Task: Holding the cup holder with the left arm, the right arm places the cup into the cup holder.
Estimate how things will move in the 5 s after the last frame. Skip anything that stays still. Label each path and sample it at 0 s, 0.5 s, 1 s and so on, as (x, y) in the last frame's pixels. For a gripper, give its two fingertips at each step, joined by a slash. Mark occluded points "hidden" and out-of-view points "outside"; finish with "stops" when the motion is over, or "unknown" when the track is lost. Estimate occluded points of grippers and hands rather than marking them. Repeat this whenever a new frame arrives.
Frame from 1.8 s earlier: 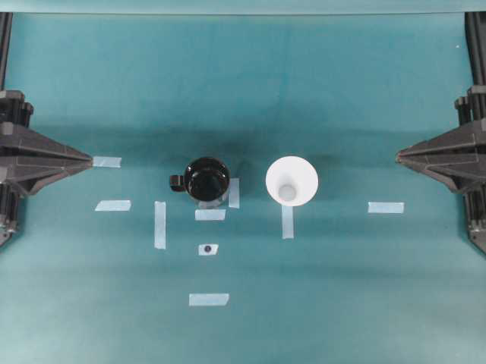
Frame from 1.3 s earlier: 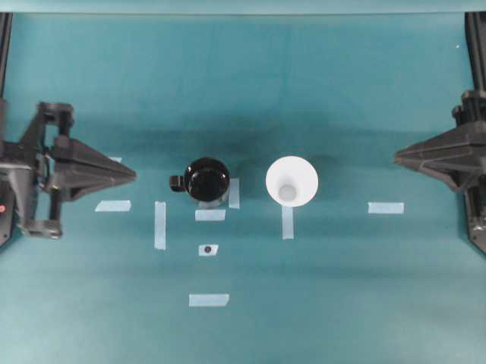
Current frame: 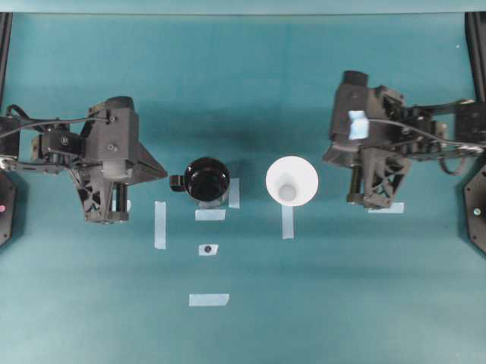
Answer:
black cup holder with handle: (205, 181) (205, 181) (205, 181) (205, 181) (205, 181) (205, 181) (205, 181) (208, 180) (212, 182) (218, 185) (230, 185)
white paper cup: (292, 181) (292, 181) (292, 181) (292, 181) (292, 181) (292, 181) (292, 181) (293, 179) (292, 182) (294, 184) (301, 172)
robot's left gripper: (166, 173)/(166, 175) (163, 174)/(163, 175) (166, 156)/(165, 207) (175, 157)/(174, 206) (183, 156)/(184, 203) (184, 155)/(185, 202) (186, 155)/(188, 201) (184, 177)/(184, 187) (188, 182)/(187, 192) (197, 180)/(197, 191) (206, 184)/(205, 194)
robot's right gripper: (326, 159)/(326, 158) (306, 175)/(312, 140) (296, 177)/(305, 129) (289, 174)/(298, 127) (290, 177)/(299, 132) (291, 179)/(299, 133) (287, 178)/(295, 134) (293, 162)/(294, 155) (291, 164)/(292, 159) (293, 164)/(293, 163) (300, 150)/(301, 148)

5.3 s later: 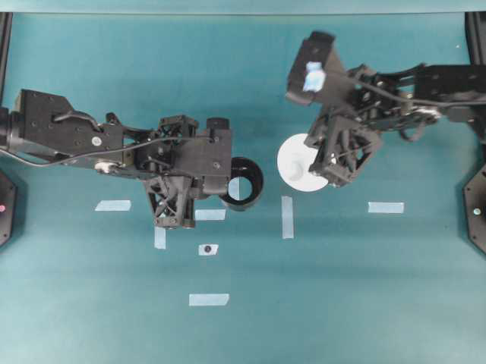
black cup holder with handle: (238, 184) (254, 185) (263, 184) stops
white paper cup: (305, 162) (299, 149) (294, 158) (284, 168) (280, 174) (276, 180) stops
robot's left gripper: (217, 181)/(216, 191) (232, 182)/(231, 193) (243, 181)/(242, 192) (249, 178)/(249, 189) stops
robot's right gripper: (306, 141)/(307, 140) (302, 126)/(303, 124) (296, 135)/(296, 133) (286, 145)/(287, 143) (283, 156)/(284, 155) (281, 162)/(282, 160) (279, 161)/(280, 160) (276, 168)/(282, 154) (271, 179)/(287, 144) (271, 177)/(288, 140) (290, 174)/(306, 137)

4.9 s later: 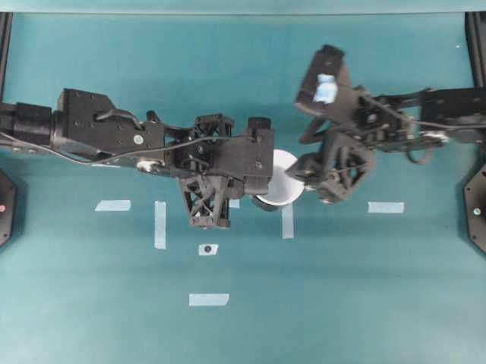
black cup holder with handle: (267, 184) (262, 188) (261, 190) (260, 191) (260, 192) (260, 192) (258, 193) stops
white paper cup: (276, 177) (272, 182) (271, 185) (270, 187) (268, 187) (267, 188) (262, 188) stops
robot's left gripper: (251, 180)/(250, 191) (244, 183)/(244, 194) (246, 187)/(246, 197) (244, 189)/(243, 199) (241, 189)/(240, 200) (241, 189)/(240, 200) (237, 189)/(236, 200) (238, 172)/(235, 218) (234, 167)/(232, 213) (226, 165)/(223, 211) (212, 162)/(210, 210)
robot's right gripper: (284, 175)/(300, 138) (315, 171)/(329, 134) (335, 172)/(348, 134) (338, 170)/(349, 133) (340, 172)/(353, 137) (341, 169)/(353, 134) (342, 169)/(354, 134) (345, 170)/(356, 136) (353, 171)/(364, 137) (356, 171)/(366, 136) (357, 171)/(366, 136)

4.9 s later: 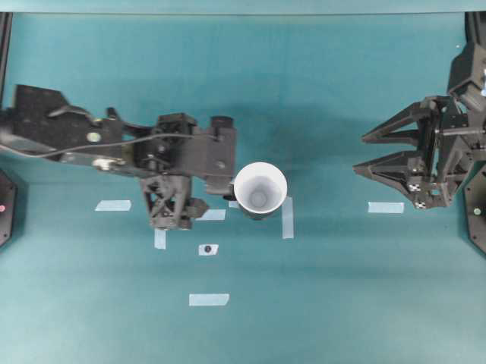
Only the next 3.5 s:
robot's right gripper: (356, 172)/(366, 137) (364, 171)/(373, 137) (369, 170)/(377, 135) stops

